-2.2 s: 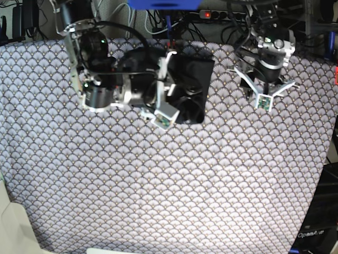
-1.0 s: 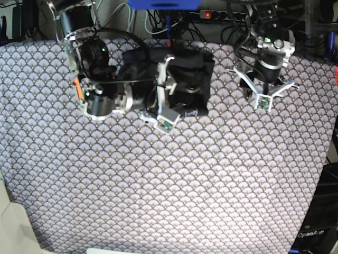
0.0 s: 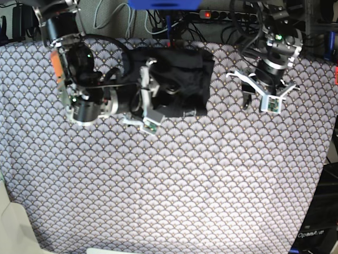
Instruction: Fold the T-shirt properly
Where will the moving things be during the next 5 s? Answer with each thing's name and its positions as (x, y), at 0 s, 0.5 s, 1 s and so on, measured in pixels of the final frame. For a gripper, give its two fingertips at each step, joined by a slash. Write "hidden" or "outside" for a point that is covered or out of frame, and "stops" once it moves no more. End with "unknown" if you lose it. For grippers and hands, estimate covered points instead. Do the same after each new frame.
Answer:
robot's left gripper: (255, 110)/(242, 107) (246, 118)/(233, 116) (251, 115)/(238, 112) (256, 112)/(243, 109) (262, 111)/(249, 108) (255, 127)/(242, 124) (191, 122)/(179, 114) (195, 109)/(184, 103) (196, 102)/(185, 95) (199, 103)/(188, 96) (201, 99)/(190, 92)
robot's right gripper: (176, 87)/(170, 99) (164, 99)/(158, 113) (134, 98)/(128, 110) (127, 87)/(126, 89) (141, 87)/(140, 89) (140, 80)/(139, 82) (141, 80)/(139, 82) (136, 80)/(135, 82) (140, 98)/(138, 100) (151, 66)/(149, 68) (144, 73)/(143, 75)

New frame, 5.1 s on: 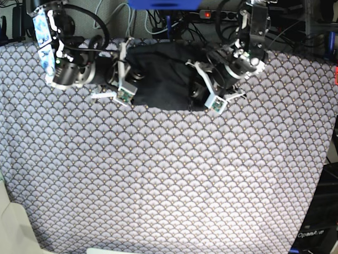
black T-shirt: (168, 77) (168, 77) (168, 77) (168, 77) (167, 77) (166, 78) (167, 78) (167, 78) (164, 82) (156, 93) (144, 101)
robot's left gripper: (201, 98)/(190, 92) (203, 97)/(192, 90) (203, 97)/(192, 90) (203, 97)/(192, 90) (205, 99)/(195, 92) (208, 112)/(197, 104) (220, 81)/(211, 73) (206, 57)/(206, 57) (201, 62)/(201, 62) (187, 95)/(187, 95) (159, 126)/(159, 126)
robot's right gripper: (143, 74)/(142, 76) (148, 80)/(147, 82) (157, 92)/(155, 94) (153, 92)/(152, 94) (134, 91)/(133, 92) (125, 101)/(123, 103) (101, 86)/(100, 88) (107, 86)/(105, 88) (106, 87)/(105, 88) (106, 86)/(105, 88) (106, 76)/(104, 78)

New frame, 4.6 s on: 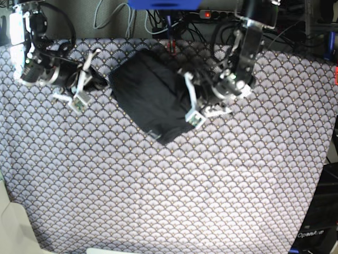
black T-shirt: (154, 96) (141, 102) (136, 104) stops
robot's left gripper: (183, 101)/(182, 101) (158, 132)/(158, 131) (194, 121)/(194, 121) (257, 86)/(256, 85) (250, 67)/(250, 67) (230, 52)/(229, 52) (220, 57)/(220, 56) (215, 18)/(215, 18) (215, 7)/(215, 7) (216, 6)/(216, 6) (217, 2)/(217, 2)
robot's right gripper: (106, 83)/(105, 84) (104, 77)/(102, 78) (103, 76)/(102, 77) (110, 70)/(108, 71) (81, 63)/(80, 64) (52, 31)/(50, 32) (66, 8)/(64, 8) (52, 12)/(50, 12) (60, 6)/(58, 6) outside outside

